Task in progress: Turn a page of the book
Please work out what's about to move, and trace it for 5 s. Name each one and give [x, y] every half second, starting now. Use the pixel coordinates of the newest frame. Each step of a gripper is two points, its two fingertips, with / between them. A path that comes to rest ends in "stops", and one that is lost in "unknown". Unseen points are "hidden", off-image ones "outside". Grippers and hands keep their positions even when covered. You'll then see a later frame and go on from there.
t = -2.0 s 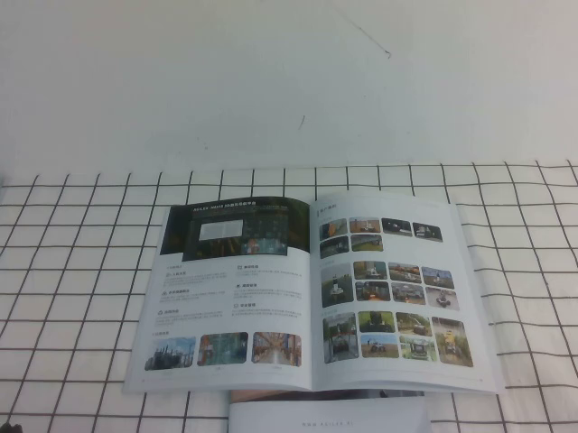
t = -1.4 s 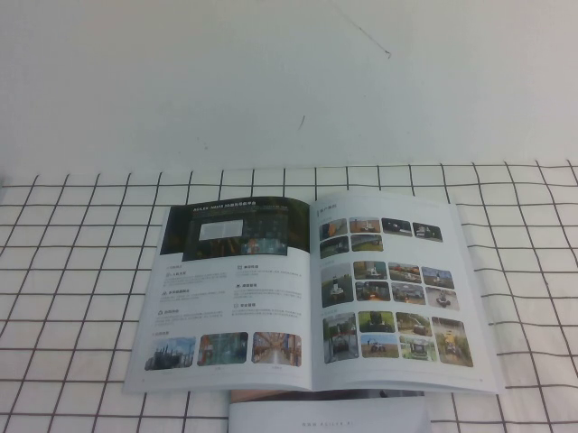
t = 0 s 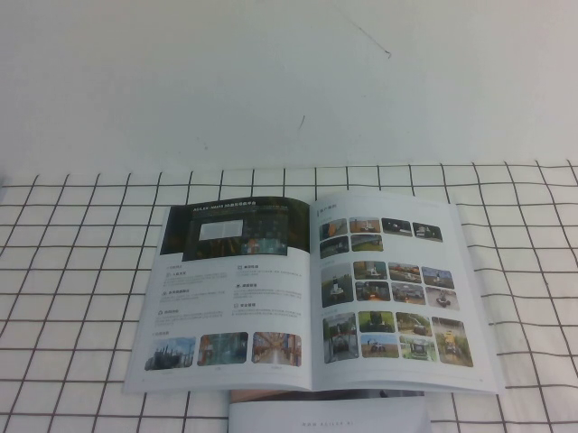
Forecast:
open illustrated booklet: [312, 294] [312, 294] [312, 294] [312, 294] [312, 294] [312, 294] [302, 291] [291, 288] [286, 285] stops
robot's left gripper: outside [57, 284]/[57, 284] [161, 264]/[161, 264] [222, 292]/[222, 292] [216, 311]/[216, 311] [215, 307]/[215, 307] [215, 306]/[215, 306] [216, 306]/[216, 306] [217, 306]/[217, 306] [222, 315]/[222, 315] [269, 289]/[269, 289]
robot's right gripper: outside outside outside [473, 282]/[478, 280] [434, 281]/[463, 275] [449, 304]/[478, 295] [440, 305]/[470, 301] [402, 289]/[428, 292] [366, 239]/[381, 249] [341, 235]/[352, 246] [335, 216]/[344, 230]

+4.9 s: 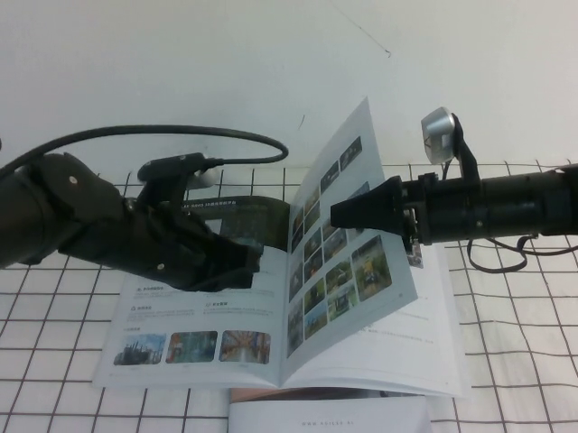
robot's left gripper: [247, 281]/[248, 281] [372, 399]/[372, 399] [419, 395]/[420, 395] [312, 302]/[312, 302] [276, 286]/[276, 286] [248, 300]/[248, 300] [238, 338]/[239, 338] [236, 358]/[236, 358] [229, 278]/[229, 278] [136, 175]/[136, 175] [175, 316]/[175, 316]
robot's right gripper: [335, 217]/[344, 231] [321, 213]/[330, 229] [321, 193]/[329, 207] [322, 187]/[329, 201] [332, 172]/[336, 175] [384, 276]/[384, 276] [385, 338]/[385, 337] [394, 346]/[394, 346] [406, 232]/[407, 232] outside outside

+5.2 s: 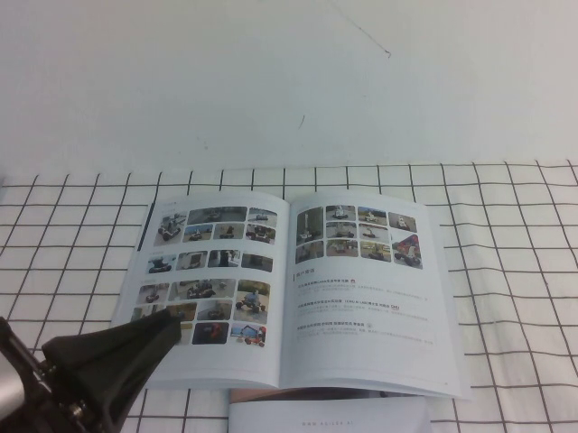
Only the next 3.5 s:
robot's left gripper: [179, 324]/[179, 324] [181, 322]/[181, 322] [158, 325]/[158, 325] outside outside outside stops

